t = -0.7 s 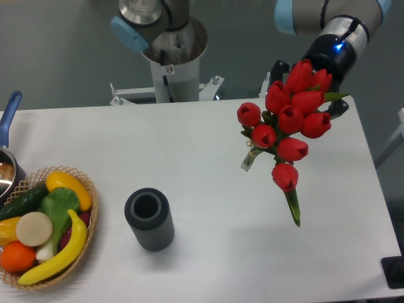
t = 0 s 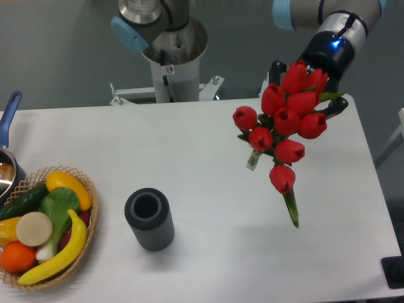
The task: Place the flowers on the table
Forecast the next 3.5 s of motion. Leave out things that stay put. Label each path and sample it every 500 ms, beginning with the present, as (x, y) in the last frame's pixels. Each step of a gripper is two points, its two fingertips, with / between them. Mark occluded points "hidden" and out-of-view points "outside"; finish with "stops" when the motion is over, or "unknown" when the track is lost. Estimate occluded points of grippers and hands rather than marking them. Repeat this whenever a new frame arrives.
red tulip bouquet: (285, 129) (283, 145) (281, 160) (280, 176) (264, 196) (254, 207) (250, 210) (247, 211)
gripper: (289, 132)/(273, 122) (304, 137)/(287, 132) (306, 144)/(290, 142) (296, 161)/(283, 158) (281, 186)/(270, 181) (269, 198)/(259, 192) (273, 202)/(247, 186) (283, 195)/(251, 178)

